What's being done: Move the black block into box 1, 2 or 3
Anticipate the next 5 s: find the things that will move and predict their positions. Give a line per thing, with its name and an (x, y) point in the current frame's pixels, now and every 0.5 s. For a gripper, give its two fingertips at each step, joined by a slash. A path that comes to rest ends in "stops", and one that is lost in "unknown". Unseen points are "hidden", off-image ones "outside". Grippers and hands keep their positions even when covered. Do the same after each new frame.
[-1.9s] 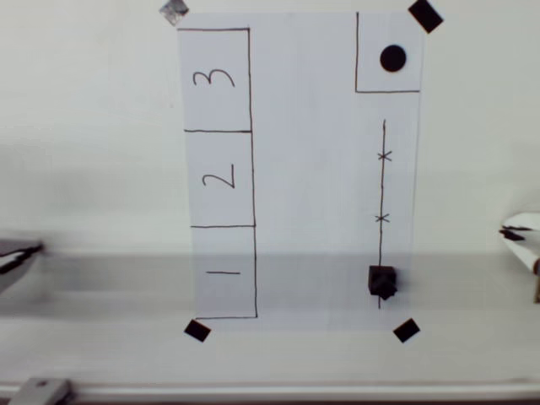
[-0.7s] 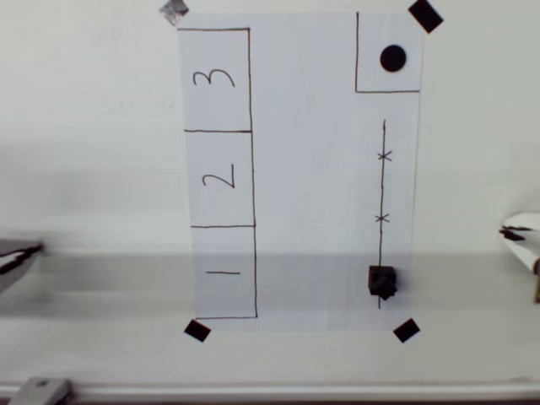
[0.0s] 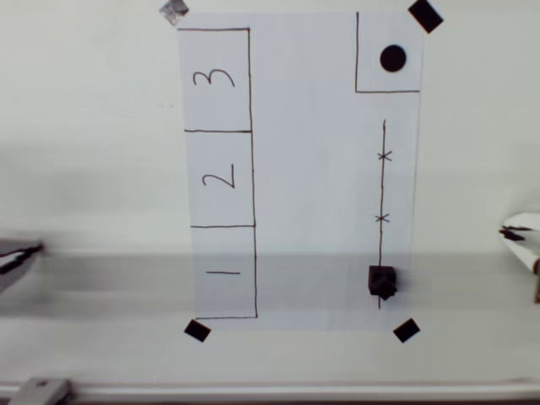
gripper: (506, 234)/(506, 234) (506, 234)/(506, 234) (506, 236)/(506, 236) (500, 244)/(501, 231) (503, 263)/(504, 239) (458, 287)/(458, 260) (409, 297)/(409, 263) (395, 310)/(392, 261) (392, 316)/(387, 270) (388, 311)/(382, 265) (378, 309)/(372, 263)

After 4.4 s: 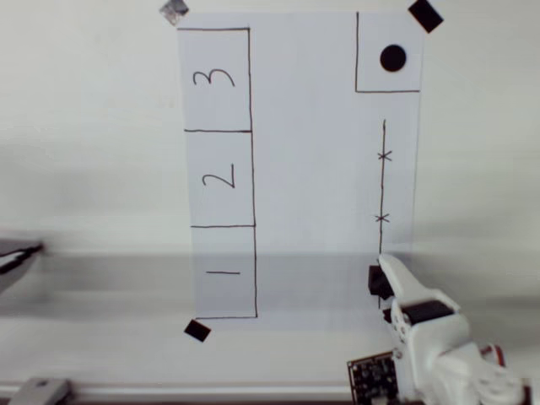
black block: (382, 282) (382, 282) (382, 282) (382, 287) (376, 295) (345, 303) (297, 312) (253, 299) (233, 285) (231, 277) (228, 277)
gripper: (389, 312)/(384, 266) (379, 309)/(373, 263) (390, 301)/(384, 256) (389, 299)/(385, 268) (385, 302)/(384, 287) (350, 324)/(349, 307) (297, 324)/(297, 308) (255, 311)/(256, 295) (235, 300)/(235, 283) (238, 288)/(238, 272) (233, 291)/(233, 272)

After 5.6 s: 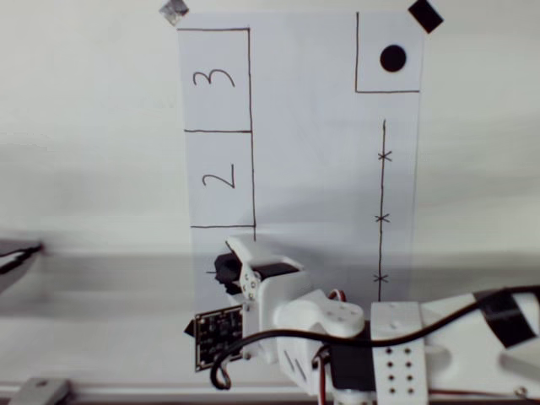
gripper: (232, 290)/(234, 253) (239, 293)/(241, 254) (244, 318)/(245, 274) (294, 340)/(294, 334) (372, 332)/(372, 332) (435, 304)/(435, 304) (470, 272)/(470, 272) (473, 259)/(473, 259) (478, 252)/(478, 252) (506, 245)/(506, 245) (506, 245)/(506, 245)

